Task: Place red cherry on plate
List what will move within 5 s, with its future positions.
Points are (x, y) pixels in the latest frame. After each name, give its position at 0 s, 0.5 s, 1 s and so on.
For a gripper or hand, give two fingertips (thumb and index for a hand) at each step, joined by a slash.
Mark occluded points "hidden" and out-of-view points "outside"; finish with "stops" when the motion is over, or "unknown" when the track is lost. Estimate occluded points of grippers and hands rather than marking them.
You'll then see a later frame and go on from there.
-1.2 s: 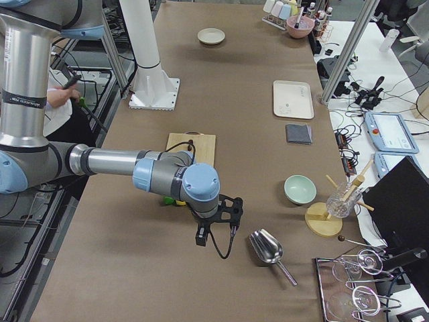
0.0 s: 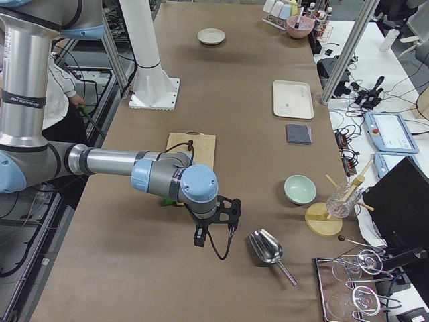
hand on the right: (80, 105)/(85, 107) (79, 107)/(83, 109) (78, 109)/(82, 112) (76, 112)/(80, 115) (78, 112)/(82, 114) (79, 111)/(84, 113) (79, 111)/(84, 113) (78, 112)/(83, 114) (77, 115)/(82, 116) (75, 118)/(80, 119) (73, 121)/(78, 122)
robot's left gripper: outside outside outside outside/(242, 0) (239, 12)/(236, 16) (227, 18)/(223, 21) (222, 24)/(216, 27) (219, 28)/(216, 30) (219, 30)/(216, 31) stops

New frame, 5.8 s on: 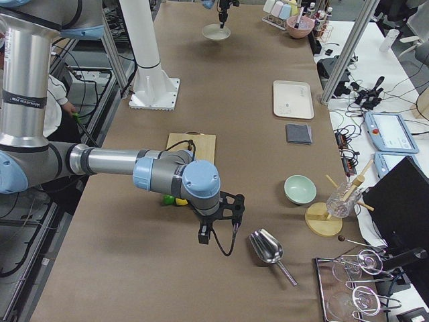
round cream plate: (217, 32) (239, 31) (241, 54) (239, 77) (237, 84) (234, 91) (233, 95) stops
hand on the left: outside outside outside outside outside outside (12, 42)/(17, 46) (12, 37)/(18, 40) stops
robot's left gripper: (221, 29)/(221, 29) (240, 28)/(240, 27) (248, 48)/(248, 48) (235, 76)/(235, 76) (232, 85)/(232, 85) (231, 85)/(231, 85) (234, 79)/(235, 81) (250, 66)/(249, 70) (256, 57)/(253, 62) stops
robot's right gripper: (212, 211)/(207, 237) (212, 211)/(207, 237) (213, 211)/(209, 237) (214, 211)/(210, 237) (214, 211)/(210, 237) (217, 208)/(213, 233) (232, 176)/(230, 198) (236, 148)/(234, 167) (218, 129)/(215, 145) (201, 123)/(202, 137) (200, 135)/(199, 148)

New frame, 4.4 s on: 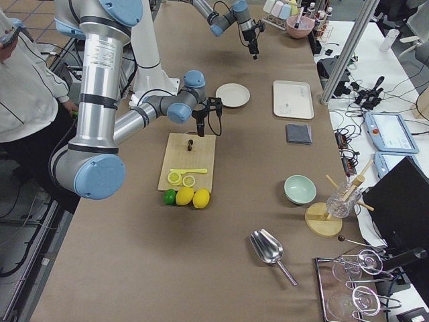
dark red cherry pair: (190, 145) (190, 145) (190, 145) (190, 145) (189, 145) (187, 144) (189, 141) (202, 124) (215, 107) (227, 92) (227, 95)
hand on the left: (12, 36)/(18, 38) (12, 36)/(19, 38) (13, 37)/(19, 39) (13, 38)/(20, 40) (14, 38)/(21, 40) (14, 38)/(21, 40) (14, 38)/(22, 40) (13, 37)/(22, 38) (13, 36)/(23, 36) (12, 34)/(24, 34) (14, 28)/(28, 27)
hand on the right: (72, 111)/(78, 113) (73, 112)/(78, 113) (73, 112)/(79, 113) (74, 112)/(79, 113) (74, 112)/(79, 113) (73, 112)/(78, 113) (73, 111)/(78, 113) (73, 106)/(79, 109) (73, 102)/(80, 106) (72, 97)/(80, 103) (68, 99)/(76, 106)
robot's left gripper: (257, 55)/(255, 60) (257, 54)/(255, 60) (257, 55)/(255, 60) (257, 55)/(255, 60) (257, 55)/(255, 60) (257, 54)/(255, 60) (258, 54)/(256, 59) (262, 45)/(260, 49) (262, 31)/(260, 36) (261, 20)/(258, 26) (261, 18)/(258, 24)
robot's right gripper: (202, 122)/(202, 137) (200, 134)/(200, 147) (198, 139)/(198, 151) (193, 140)/(193, 150) (191, 144)/(191, 152) (189, 147)/(189, 147) (191, 140)/(191, 140) (203, 117)/(203, 117) (218, 93)/(218, 94) (229, 90)/(229, 90) (229, 90)/(229, 90)

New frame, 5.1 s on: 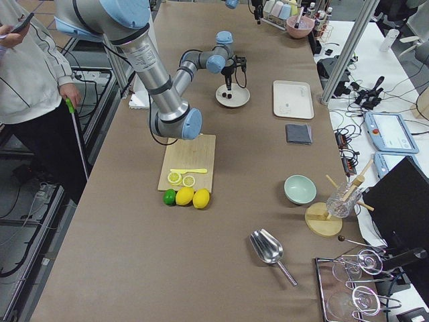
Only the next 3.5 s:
hand on the left: (15, 27)/(29, 26) (16, 29)/(30, 27) (17, 31)/(31, 28) (19, 33)/(32, 29) (15, 36)/(29, 34) outside outside outside
hand on the right: (67, 99)/(75, 107) (65, 100)/(73, 108) (63, 101)/(72, 109) (62, 102)/(70, 110) outside (58, 80)/(61, 85) outside outside
robot's left gripper: (261, 18)/(258, 24) (259, 18)/(256, 24) (259, 4)/(256, 10) outside outside outside stops
robot's right gripper: (229, 89)/(229, 91) (231, 83)/(231, 92) (234, 95)/(234, 108) (234, 125)/(236, 139) (233, 170)/(237, 190) (224, 207)/(226, 232) (218, 214)/(219, 239) (219, 214)/(219, 239)

